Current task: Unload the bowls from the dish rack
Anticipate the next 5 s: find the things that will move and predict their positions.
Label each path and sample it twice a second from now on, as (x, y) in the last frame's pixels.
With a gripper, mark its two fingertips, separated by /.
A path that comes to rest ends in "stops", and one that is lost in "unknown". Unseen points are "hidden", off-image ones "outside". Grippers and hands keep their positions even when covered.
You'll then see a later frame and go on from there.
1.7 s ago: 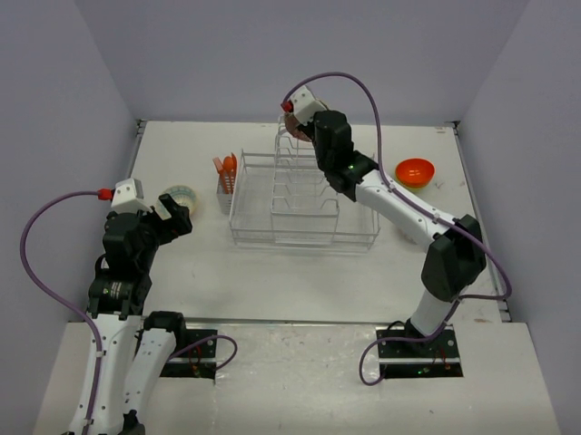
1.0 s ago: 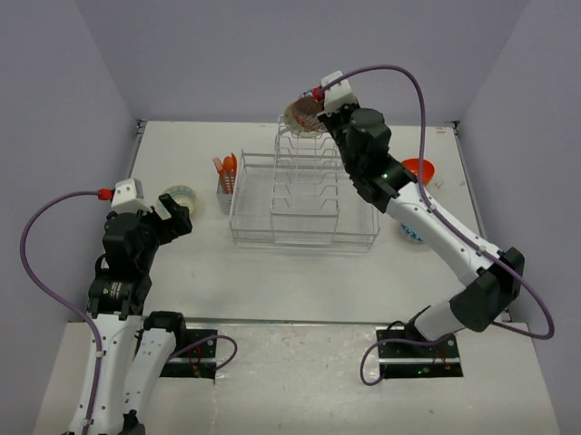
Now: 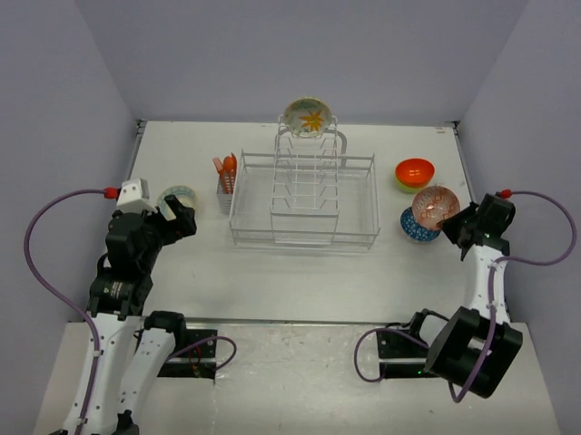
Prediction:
red patterned bowl: (436, 208) (431, 213) (428, 216) (424, 218) (423, 219) stops
robot's left gripper: (158, 218)/(192, 209) (159, 217)/(192, 209) (158, 217)/(192, 209) (158, 217)/(192, 209) (158, 217)/(191, 209) (158, 217)/(191, 209) (157, 217)/(191, 209) (157, 217)/(190, 209) (157, 217)/(191, 209) (158, 218)/(192, 209) (170, 200)/(202, 193)
robot's right gripper: (441, 223)/(442, 225) (434, 229)/(435, 231) (433, 231)/(434, 233) (428, 233)/(429, 235) (427, 231)/(430, 237) (432, 225)/(440, 237) (440, 229)/(442, 232) (440, 230)/(441, 231) (437, 233)/(438, 234) (436, 211)/(452, 232) (399, 199)/(425, 209)

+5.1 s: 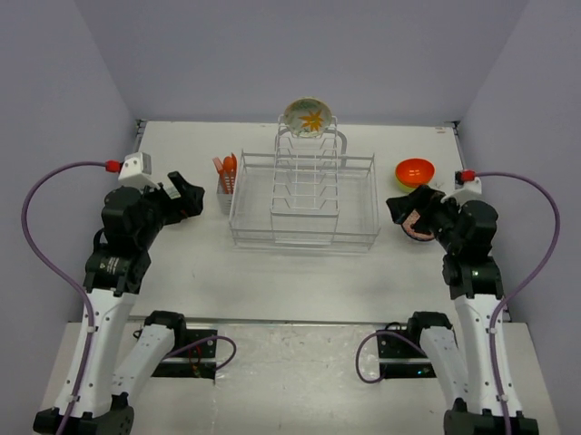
cream bowl with yellow flower: (308, 118) (308, 118) (308, 118) (308, 118) (308, 118) (307, 116) (308, 110) (315, 104) (327, 126) (341, 157) (337, 169)
robot's left gripper: (169, 196)/(201, 189) (159, 203)/(192, 195) (153, 212)/(187, 203) (157, 213)/(190, 204) (160, 213)/(193, 205) (161, 213)/(194, 205) (163, 213)/(197, 205) (164, 212)/(197, 205) (203, 148)/(235, 151) (291, 147)/(320, 157) (297, 150)/(312, 155)
robot's right gripper: (389, 199)/(416, 206) (358, 179)/(390, 173) (349, 142)/(384, 133) (328, 128)/(358, 111) (322, 118)/(346, 102) (318, 109)/(327, 103) (324, 102)/(325, 101) (333, 95)/(334, 94) (340, 105)/(341, 104) (361, 158)/(362, 158) (353, 171)/(354, 171)

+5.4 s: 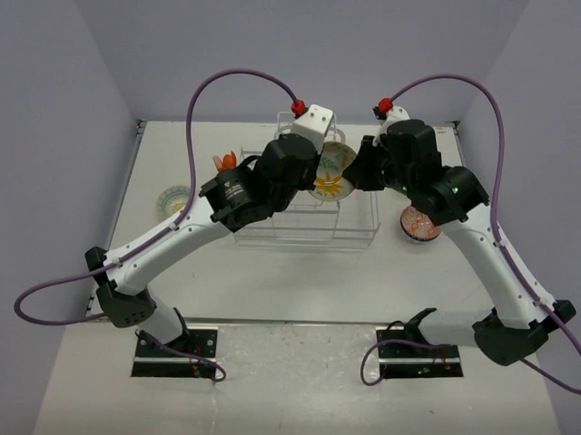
cream bowl with yellow flower: (332, 171) (281, 163) (149, 144) (170, 187) (174, 194) (175, 199) (175, 202) stops
robot's left gripper: (309, 156)/(310, 156) (266, 155)/(267, 155) (126, 161)/(126, 161) (159, 201)/(159, 201) (162, 204)/(163, 204) (163, 211)/(163, 210) (161, 213)/(168, 205) (148, 213)/(168, 190) (130, 197)/(164, 181) (122, 223)/(161, 211) (118, 226)/(156, 213)
robot's right gripper: (345, 173)/(346, 173) (332, 174)/(365, 173) (351, 199)/(385, 198) (345, 218)/(375, 212) (344, 219)/(372, 209) (344, 221)/(371, 210) (345, 221)/(372, 210) (344, 221)/(371, 210) (375, 205)/(410, 205) (420, 212)/(458, 217) (424, 220)/(462, 226)

